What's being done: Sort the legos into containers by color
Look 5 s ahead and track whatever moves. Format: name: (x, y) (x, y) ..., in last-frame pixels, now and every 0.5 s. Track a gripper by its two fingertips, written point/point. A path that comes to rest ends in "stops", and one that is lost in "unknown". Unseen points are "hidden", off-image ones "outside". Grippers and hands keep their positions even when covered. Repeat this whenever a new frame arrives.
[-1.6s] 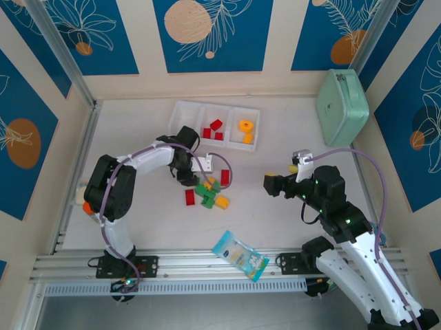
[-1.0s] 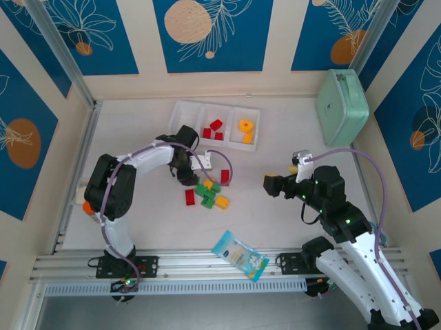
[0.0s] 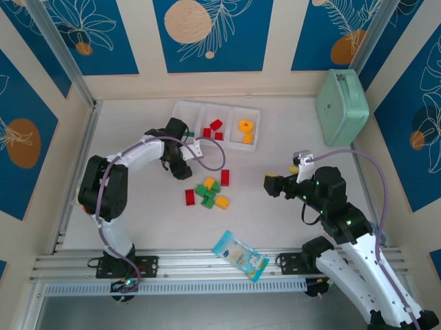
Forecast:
robot's left gripper: (181, 159)/(186, 174) (181, 164)/(187, 179) (184, 169)/(188, 177) (184, 169)/(187, 175) (182, 146)/(186, 150) (185, 108)/(191, 110) (180, 116)/(195, 120) (160, 103)/(183, 105) (145, 169)/(169, 166) (163, 201)/(186, 202) (173, 201)/(194, 201)
robot's right gripper: (267, 174)/(290, 167) (267, 174)/(290, 167) (268, 173)/(292, 167) (271, 172)/(294, 169) (271, 173)/(295, 170) (272, 171)/(296, 168) (272, 172)/(294, 169) (274, 170)/(297, 168) (258, 170)/(279, 166) (247, 168)/(267, 165) (253, 177)/(274, 174)

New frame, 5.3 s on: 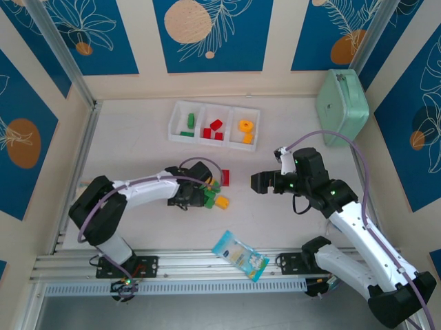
robot's left gripper: (177, 201)/(196, 201) (184, 200)/(197, 200) (185, 199)/(192, 199) (187, 166)/(194, 166) (207, 122)/(214, 122) (207, 123)/(217, 122) (200, 114)/(220, 115) (179, 154)/(202, 158) (156, 175)/(180, 178) (148, 189)/(172, 193) (152, 190)/(175, 196)
robot's right gripper: (253, 179)/(275, 176) (254, 182)/(275, 178) (255, 182)/(277, 178) (256, 182)/(278, 178) (261, 178)/(282, 176) (264, 178)/(286, 178) (262, 176)/(282, 180) (237, 178)/(260, 180) (217, 165)/(240, 165) (219, 176)/(237, 175) (220, 176)/(233, 174)

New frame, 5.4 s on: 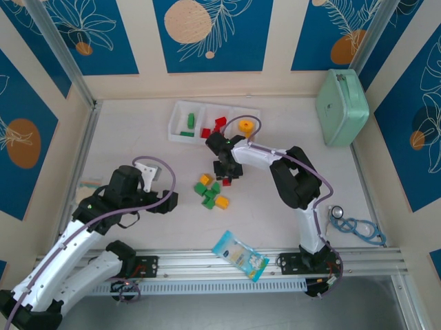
red rectangular lego brick: (227, 178) (219, 158) (213, 122) (213, 118) (212, 123) stops
robot's left gripper: (152, 190)/(175, 196) (152, 190)/(175, 196) (149, 188)/(173, 194) (149, 188)/(173, 194) (152, 189)/(176, 196) (169, 184)/(190, 191) (188, 172)/(206, 182) (198, 172)/(212, 180) (201, 175)/(213, 182) (201, 180)/(208, 185) (201, 178)/(206, 182)
robot's right gripper: (223, 178)/(231, 177) (214, 154)/(221, 153) (208, 119)/(215, 118) (210, 113)/(220, 112) (206, 109)/(224, 109) (230, 110)/(252, 108) (252, 183)/(271, 184) (263, 185)/(283, 188) (265, 196)/(285, 199) stops

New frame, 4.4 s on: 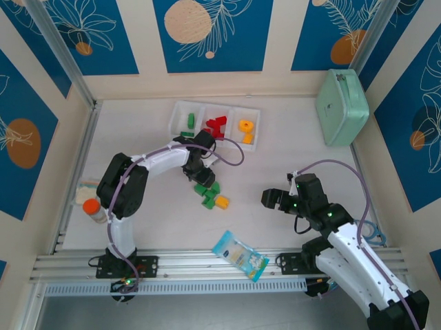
yellow square lego brick: hidden hidden (206, 136) (221, 116) hidden (240, 138) (240, 139) (240, 139) (240, 139) hidden hidden
robot's left gripper: (200, 180)/(208, 185) (201, 179)/(206, 182) (201, 156)/(206, 158) (215, 118)/(222, 119) (235, 120)/(241, 121) (237, 129)/(244, 129) (233, 126)/(252, 127) (195, 136)/(220, 142) (161, 174)/(186, 177) (146, 193)/(172, 192) (143, 199)/(168, 197)
robot's right gripper: (265, 196)/(285, 200) (267, 195)/(287, 199) (271, 189)/(291, 193) (276, 184)/(298, 187) (280, 184)/(303, 186) (279, 186)/(302, 186) (283, 185)/(307, 185) (273, 166)/(298, 168) (240, 160)/(262, 168) (214, 172)/(236, 175) (209, 178)/(226, 179)

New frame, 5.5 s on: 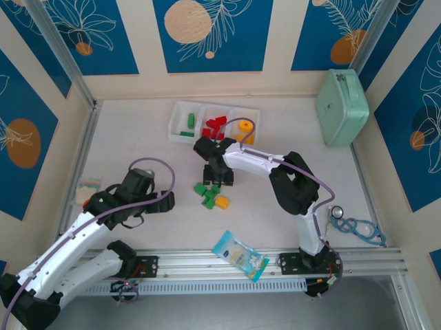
green sloped lego brick: (216, 188) (217, 188) (211, 175) (196, 141) hidden (185, 127) stops
robot's left gripper: (143, 201)/(169, 199) (144, 200)/(170, 198) (143, 200)/(169, 197) (146, 200)/(170, 193) (145, 207)/(168, 198) (146, 205)/(170, 197) (159, 154)/(182, 153) (166, 113)/(185, 111) (165, 114)/(181, 111) (167, 116)/(177, 112) (174, 115)/(177, 114)
robot's right gripper: (212, 183)/(225, 184) (216, 186)/(222, 186) (211, 175)/(216, 175) (195, 132)/(199, 133) (185, 115)/(189, 116) (181, 109)/(194, 111) (206, 114)/(229, 109) (274, 159)/(299, 156) (283, 174)/(307, 173) (282, 175)/(306, 176) (281, 178)/(306, 179)

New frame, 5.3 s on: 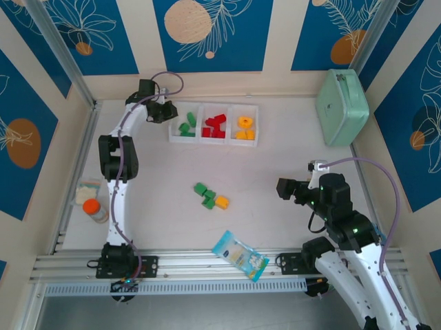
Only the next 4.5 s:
green rectangular lego brick: (192, 120) (188, 133) (185, 144) (185, 144) (185, 144) hidden hidden hidden (185, 144) (185, 144)
red rectangular lego brick: (216, 131) (214, 144) (212, 155) (212, 155) (212, 155) hidden hidden hidden hidden hidden
red rectangular lego brick: (212, 123) (209, 136) (207, 146) (207, 146) (207, 146) hidden hidden hidden hidden hidden
yellow square lego brick: (240, 135) (240, 147) (239, 157) (239, 157) hidden hidden hidden hidden hidden hidden
green sloped lego brick: (184, 128) (181, 142) (178, 153) (178, 153) (178, 153) (178, 153) (178, 153) hidden hidden hidden
clear three-compartment tray: (214, 124) (212, 137) (210, 147) stops
thin green lego brick: (187, 134) (185, 149) (183, 161) stops
red square lego brick: (206, 133) (204, 146) (202, 157) (202, 157) (202, 157) hidden hidden hidden hidden hidden
red square lego brick: (220, 119) (218, 131) (216, 140) (216, 140) (216, 140) hidden hidden hidden (216, 140) (216, 140)
small red lego brick: (221, 135) (220, 148) (219, 158) (219, 158) hidden hidden hidden hidden hidden hidden
yellow round lego piece: (245, 122) (243, 133) (242, 142) (242, 142) hidden (242, 142) stops
small yellow lego brick: (250, 135) (249, 146) (249, 155) (249, 155) hidden hidden hidden hidden (249, 155) (249, 155)
robot's left gripper: (175, 116)/(176, 115) (170, 134)/(172, 134) (166, 147)/(172, 145) (147, 140)/(167, 133) (137, 155)/(157, 149) (134, 185)/(155, 180) (128, 192)/(150, 185) (132, 188)/(153, 182) stops
robot's right gripper: (282, 179)/(308, 180) (285, 180)/(311, 182) (271, 183)/(294, 184) (247, 178)/(272, 178) (213, 171)/(237, 165) (189, 179)/(210, 166) (192, 186)/(212, 172) (195, 196)/(209, 184) (199, 193)/(206, 186) (192, 177)/(198, 172)

